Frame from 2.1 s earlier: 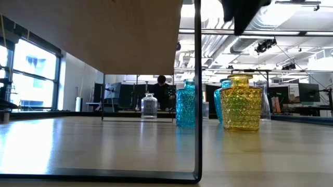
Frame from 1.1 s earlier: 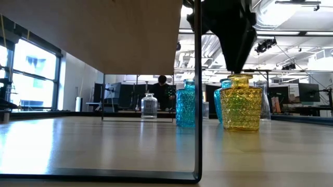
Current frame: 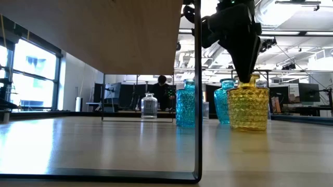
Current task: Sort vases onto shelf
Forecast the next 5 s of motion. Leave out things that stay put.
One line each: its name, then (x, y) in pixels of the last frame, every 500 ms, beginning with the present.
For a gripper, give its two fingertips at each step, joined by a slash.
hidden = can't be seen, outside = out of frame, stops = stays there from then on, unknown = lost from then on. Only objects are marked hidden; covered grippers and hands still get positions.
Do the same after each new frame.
yellow glass vase: (248, 103) (248, 101) (238, 69) (210, 26) hidden hidden (168, 24) (165, 22) hidden hidden hidden
robot's right gripper: (244, 81)/(246, 82) (246, 81)/(246, 81) (243, 48)/(244, 48) outside outside outside (173, 10)/(173, 11) (176, 11)/(176, 11) (171, 11)/(171, 11) stops

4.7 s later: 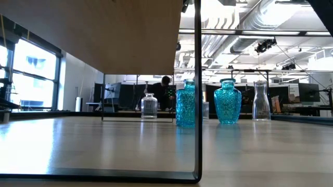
robot's left gripper: outside outside (111, 22)/(111, 22) (134, 17)/(134, 17) (154, 17)/(154, 17) (155, 18)/(155, 18) (156, 22)/(156, 22) (156, 22)/(156, 22) (155, 19)/(155, 18) (151, 27)/(151, 26) (150, 24)/(150, 24)
robot's right gripper: (170, 11)/(170, 12) (170, 10)/(170, 11) (166, 11)/(166, 11) (174, 15)/(174, 16) (174, 11)/(174, 12) (172, 8)/(172, 9) (171, 4)/(171, 7) (165, 2)/(165, 5) (164, 1)/(163, 4) outside/(160, 3) outside

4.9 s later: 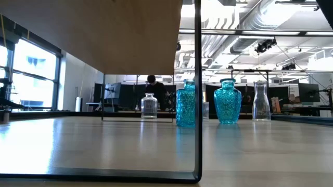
robot's left gripper: (150, 26)/(150, 26) (143, 4)/(144, 4) outside outside outside outside outside outside outside outside outside
robot's right gripper: outside outside outside (155, 6)/(155, 6) (163, 29)/(163, 29) (159, 33)/(159, 33) (158, 35)/(158, 35) (161, 37)/(161, 37) (154, 9)/(154, 9) outside (189, 3)/(189, 3)

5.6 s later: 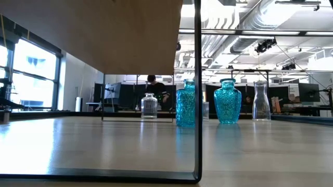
robot's left gripper: outside outside outside outside (95, 6)/(95, 6) (93, 4)/(93, 3) (93, 4)/(93, 3) (93, 4)/(93, 3) outside stops

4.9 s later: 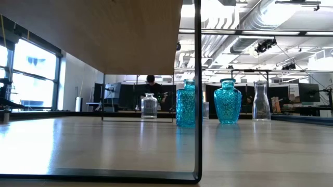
yellow glass vase: hidden hidden hidden hidden hidden hidden (286, 5) (209, 3) hidden hidden hidden

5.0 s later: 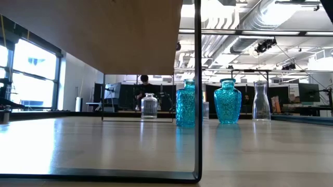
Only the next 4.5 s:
robot's right gripper: outside outside outside outside outside outside outside outside (212, 40)/(212, 40) (186, 33)/(186, 33)

